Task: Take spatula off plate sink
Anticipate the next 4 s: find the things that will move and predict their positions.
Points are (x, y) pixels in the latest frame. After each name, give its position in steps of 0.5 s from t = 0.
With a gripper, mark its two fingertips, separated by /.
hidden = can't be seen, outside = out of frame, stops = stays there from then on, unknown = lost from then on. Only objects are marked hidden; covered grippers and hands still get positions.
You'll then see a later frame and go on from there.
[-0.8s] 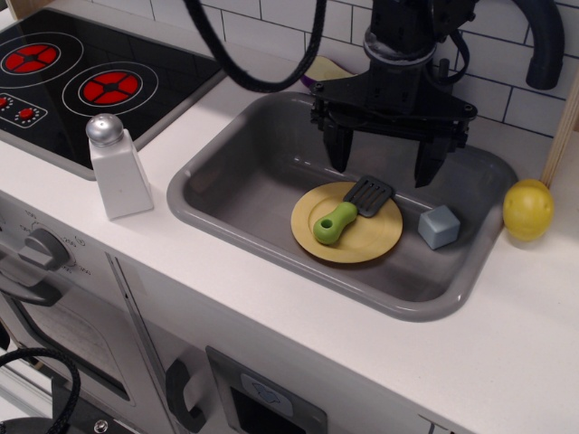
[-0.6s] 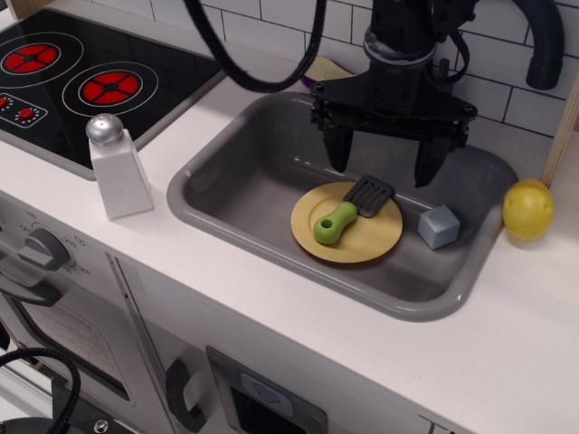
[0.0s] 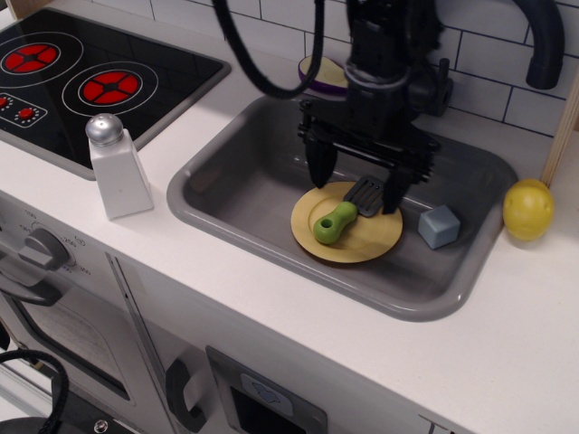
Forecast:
green-handled spatula: (354, 209) (354, 209) (354, 209) (352, 210) (354, 209) (351, 189) (311, 195) (274, 210) (272, 219)
black robot gripper: (319, 187)/(388, 213) (297, 195)/(356, 218) (300, 214)/(356, 236) (312, 227)/(347, 239) (323, 228)/(352, 236) (321, 208)/(350, 216) (278, 216)/(309, 222) (241, 228)/(271, 236) (230, 231)/(282, 246)

